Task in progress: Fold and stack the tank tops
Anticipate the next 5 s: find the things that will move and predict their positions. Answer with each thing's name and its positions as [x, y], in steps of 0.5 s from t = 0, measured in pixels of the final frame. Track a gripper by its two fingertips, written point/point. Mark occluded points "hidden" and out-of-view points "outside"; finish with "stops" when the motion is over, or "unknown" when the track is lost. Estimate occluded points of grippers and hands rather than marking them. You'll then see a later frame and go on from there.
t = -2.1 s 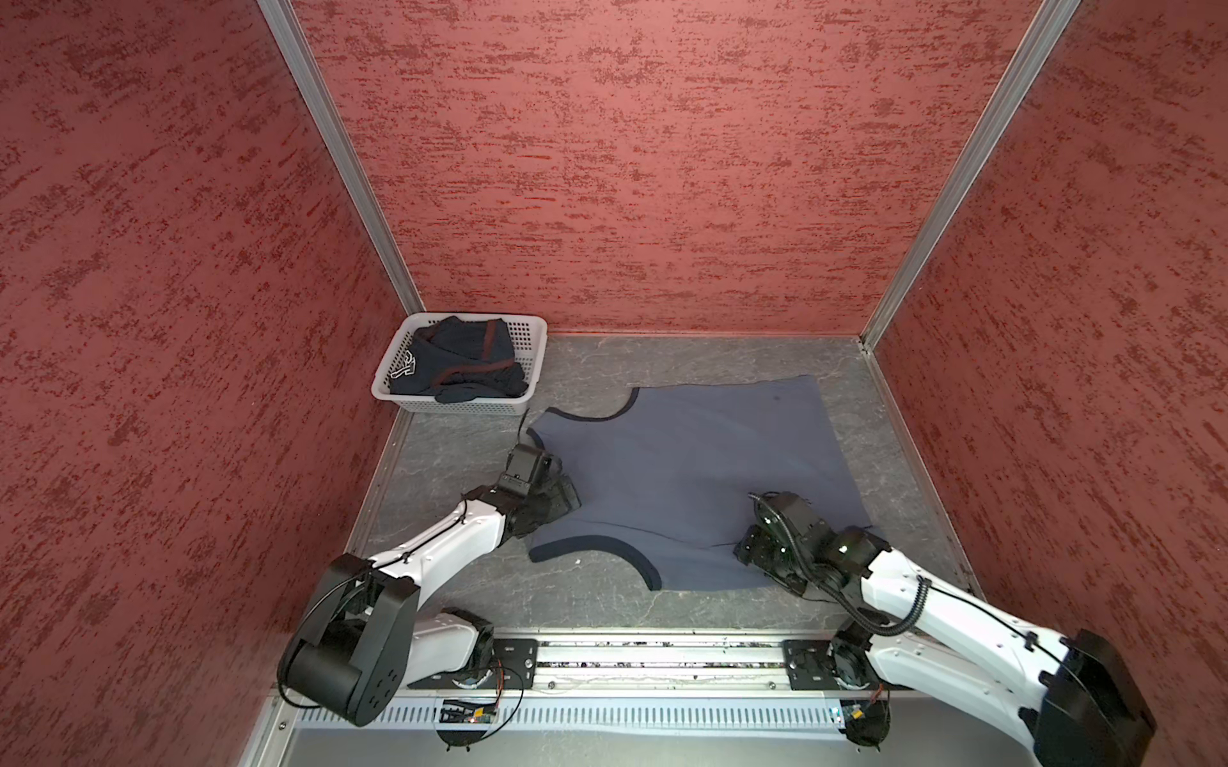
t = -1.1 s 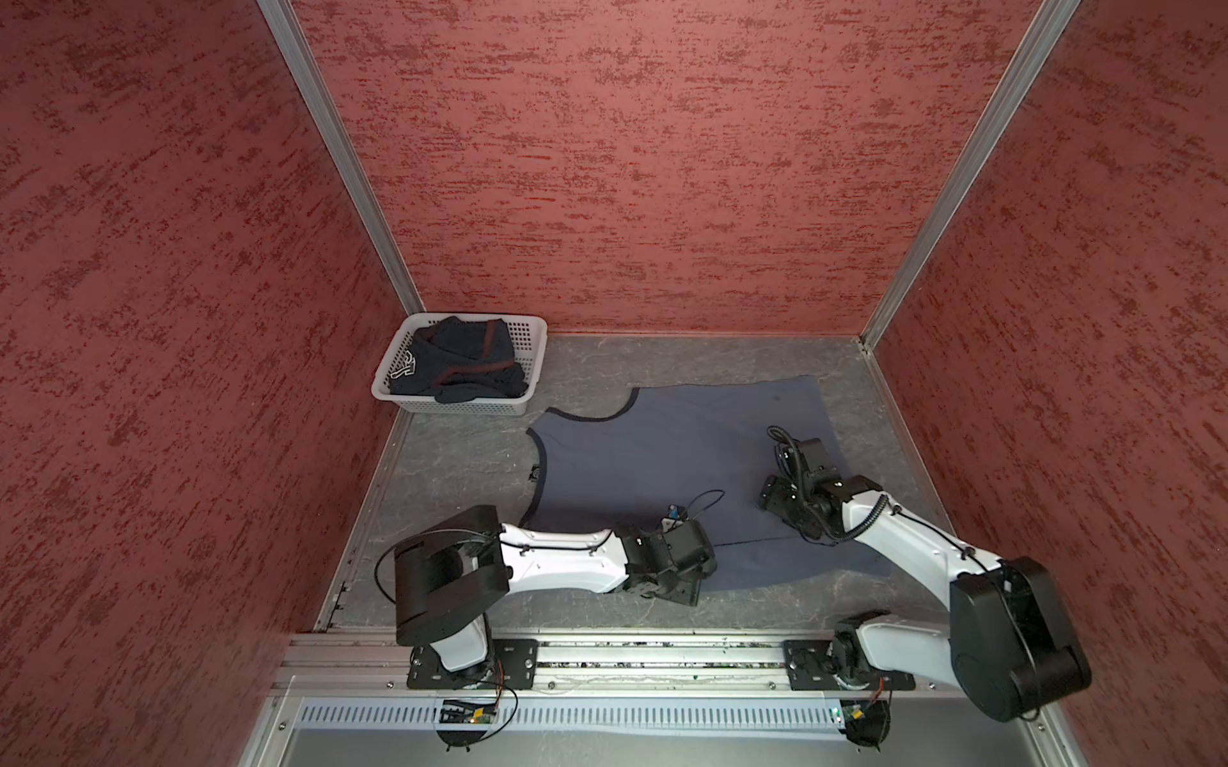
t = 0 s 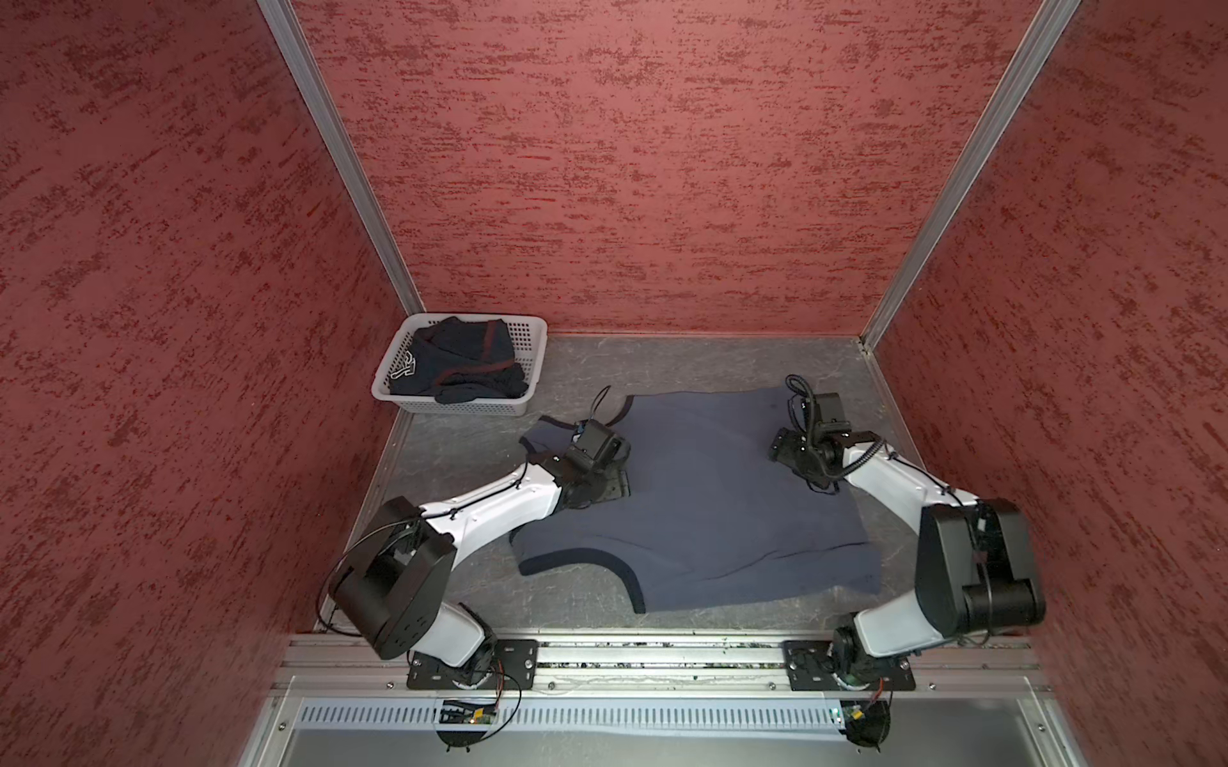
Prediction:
robot's left gripper: [590, 490]/[624, 483] [579, 496]/[612, 489] [605, 436]/[637, 429] [630, 394]/[657, 387] [638, 391]/[653, 387] [642, 394]/[654, 391] [647, 392]/[651, 391] [645, 390]/[645, 390] [648, 387]/[648, 387] [648, 396]/[648, 396] [649, 409]/[649, 409]
robot's right gripper: [772, 452]/[805, 470] [786, 477]/[817, 498] [796, 444]/[829, 465] [807, 394]/[838, 413] [819, 390]/[845, 407] [818, 391]/[836, 402] [822, 396]/[827, 399] [826, 398]/[826, 398] [835, 392]/[835, 392] [850, 400]/[850, 400] [857, 422]/[857, 422]

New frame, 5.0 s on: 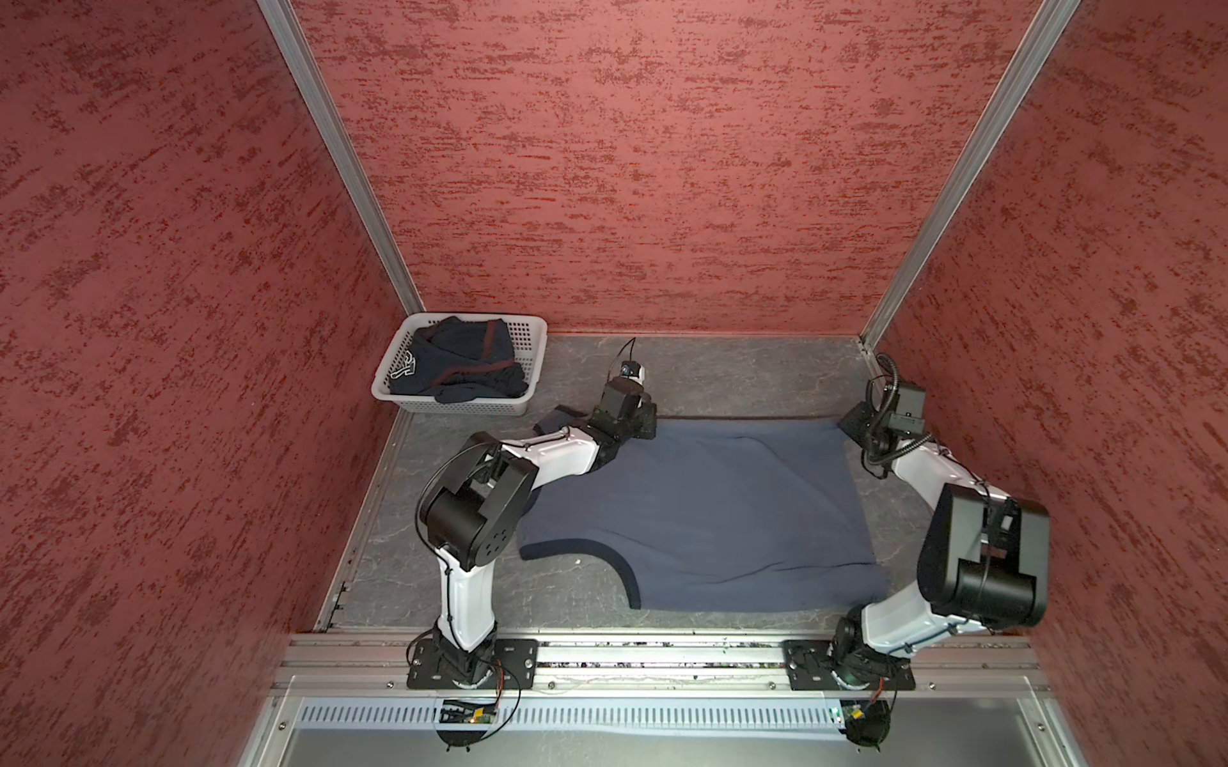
robot's left gripper: [649, 409]/[649, 409] [651, 436]/[652, 436] [641, 439]/[661, 442] [641, 456]/[659, 456] [650, 464]/[650, 464] [650, 453]/[650, 453] [644, 469]/[649, 469] [639, 456]/[651, 455] [641, 470]/[653, 468] [643, 472]/[643, 472] [631, 488]/[640, 487]
robot's right gripper: [857, 422]/[857, 422] [865, 448]/[865, 449] [864, 445]/[883, 466] [848, 451]/[869, 472] [848, 464]/[860, 476] [858, 461]/[859, 463] [851, 479]/[861, 490] [866, 456]/[885, 476] [835, 458]/[855, 477] [835, 473]/[855, 492] [845, 472]/[866, 492]

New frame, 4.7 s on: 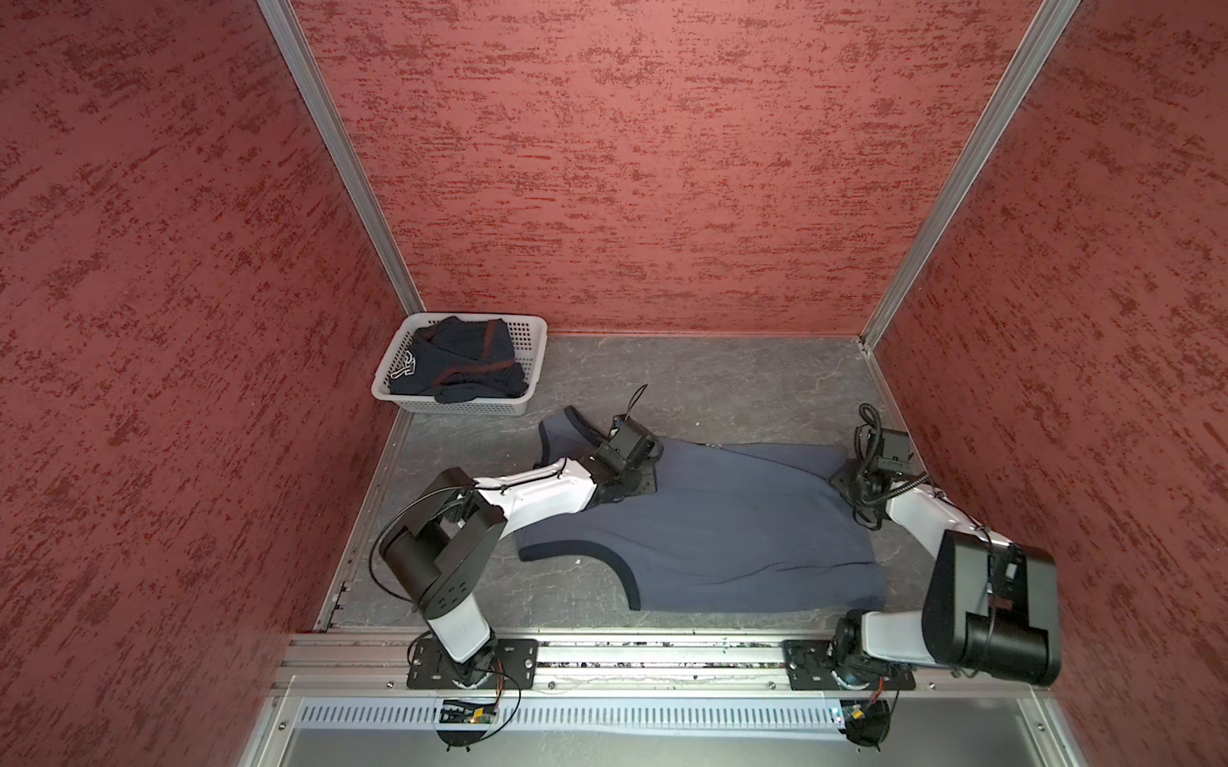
robot's left gripper: [643, 477]/[644, 477] [628, 482]/[641, 480] [662, 464]/[679, 462] [638, 493]/[654, 491] [607, 435]/[632, 428] [549, 413]/[575, 404] [556, 420]/[578, 414] [562, 420]/[571, 417] [555, 407]/[558, 406] [545, 449]/[549, 448] [529, 458]/[547, 447]
robot's right gripper: [838, 480]/[858, 499] [836, 448]/[856, 466] [791, 449]/[808, 462] [812, 447]/[828, 462] [811, 439]/[829, 455] [787, 448]/[808, 461] [786, 454]/[807, 467] [786, 455]/[807, 468] [791, 465]/[813, 479] [795, 466]/[818, 480] [772, 443]/[793, 454]

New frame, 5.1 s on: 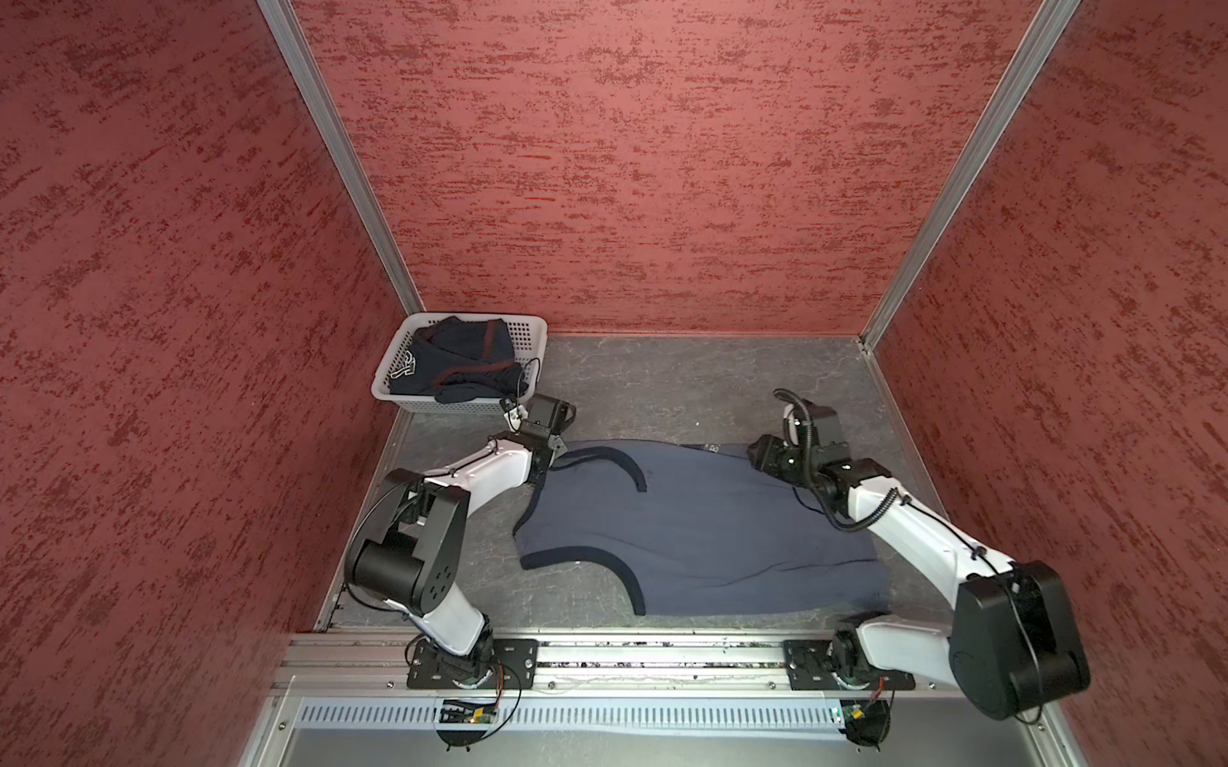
blue-grey tank top: [702, 525] [702, 525] [702, 525] [702, 525] [702, 525] [702, 525] [702, 525] [703, 519] [706, 486] [704, 460] [704, 460]
robot's left gripper: [527, 452]/[546, 441] [530, 459]/[548, 449] [532, 457]/[548, 447] [532, 456]/[547, 447] [527, 457]/[544, 446] [532, 441]/[561, 427] [658, 463]/[684, 460] [647, 479]/[670, 475] [645, 438]/[667, 433] [646, 412]/[671, 408] [609, 495]/[637, 490]
robot's right gripper: [746, 452]/[766, 460] [644, 478]/[667, 476] [642, 485]/[657, 482] [642, 483]/[644, 483] [637, 496]/[648, 494] [709, 449]/[733, 452] [723, 452]/[742, 458] [731, 437]/[748, 444] [729, 404]/[746, 411] [752, 384]/[772, 394] [791, 464]/[815, 479]

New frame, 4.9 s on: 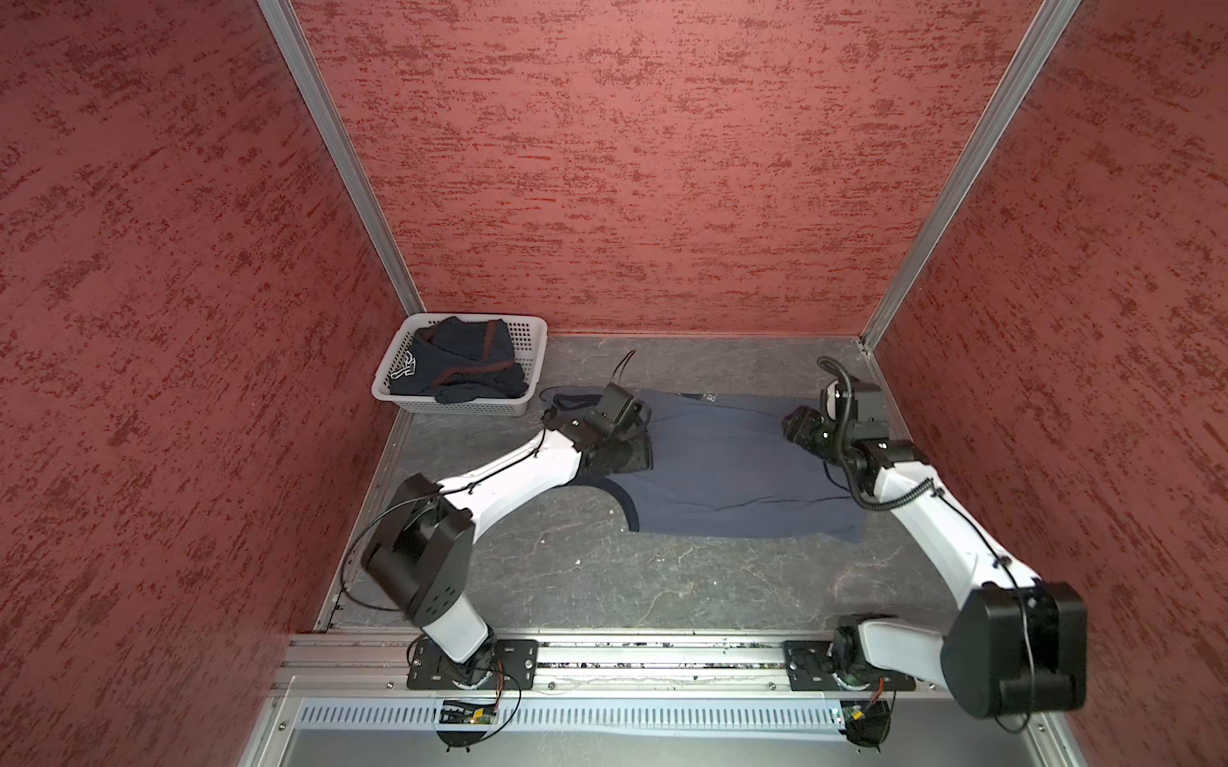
blue-grey tank top: [704, 460] [704, 460] [704, 460] [702, 459] [700, 456] [697, 442] stops
robot's left gripper: [621, 462]/[650, 458] [616, 529]/[639, 522] [632, 518]/[645, 513] [635, 517]/[640, 515] [647, 490]/[649, 489] [648, 455]/[650, 454] [643, 440]/[645, 438] [633, 440]/[647, 432] [644, 434]/[659, 426] [647, 430]/[651, 428] [639, 427]/[639, 427]
robot's right gripper: [786, 423]/[810, 436] [815, 505]/[834, 526] [834, 527]/[847, 548] [836, 514]/[843, 525] [844, 514]/[847, 517] [849, 476]/[850, 477] [838, 450]/[842, 455] [838, 434]/[851, 447] [831, 441]/[844, 455] [830, 436]/[834, 440] [833, 434]/[833, 434]

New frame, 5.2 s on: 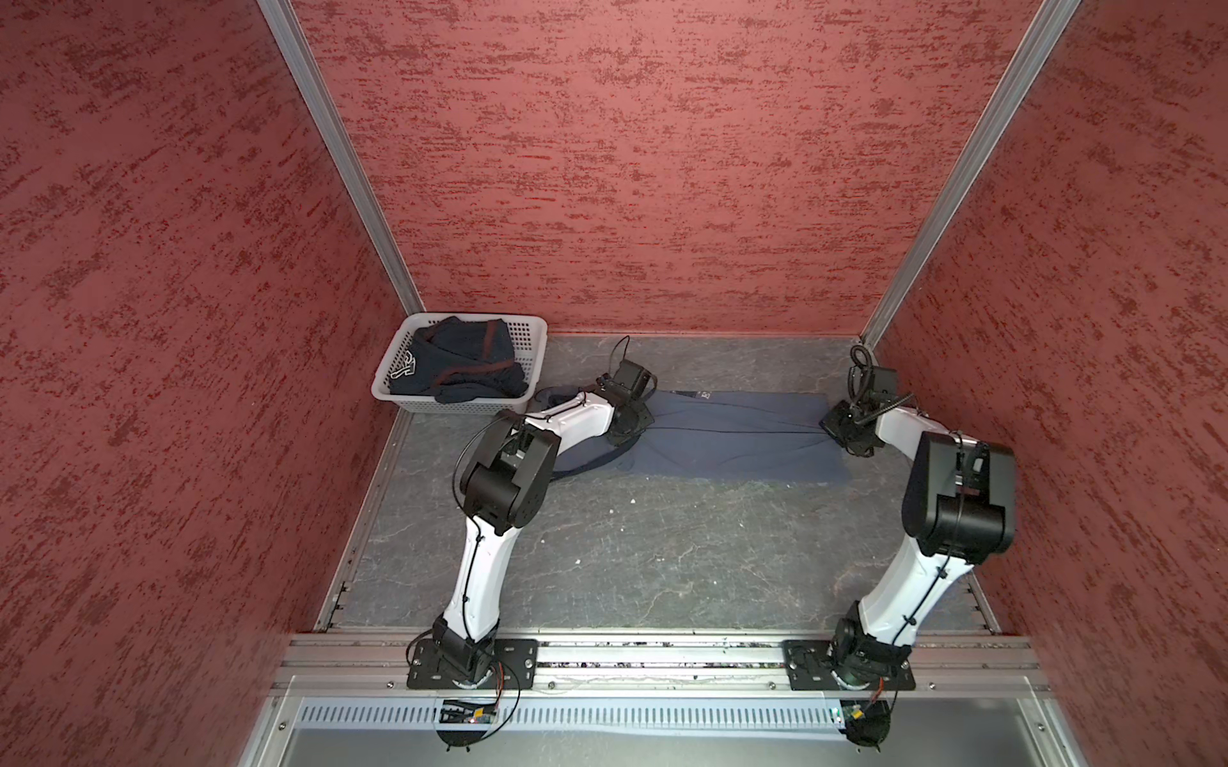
robot's left gripper: [636, 427]/[636, 427] [630, 430]/[636, 425] [628, 416]/[648, 409] [654, 441]/[674, 437] [671, 462]/[693, 459] [615, 465]/[648, 465] [546, 514]/[585, 526] [552, 504]/[573, 512] [554, 488]/[570, 491] [558, 491]/[559, 491] [542, 490]/[553, 487]
robot's right gripper: [834, 431]/[834, 431] [829, 423]/[837, 430] [803, 398]/[823, 409] [772, 434]/[792, 444] [809, 441]/[829, 455] [801, 426]/[825, 438] [775, 463]/[799, 474] [771, 465]/[796, 476] [771, 465]/[796, 476] [775, 462]/[800, 473] [785, 467]/[811, 479]

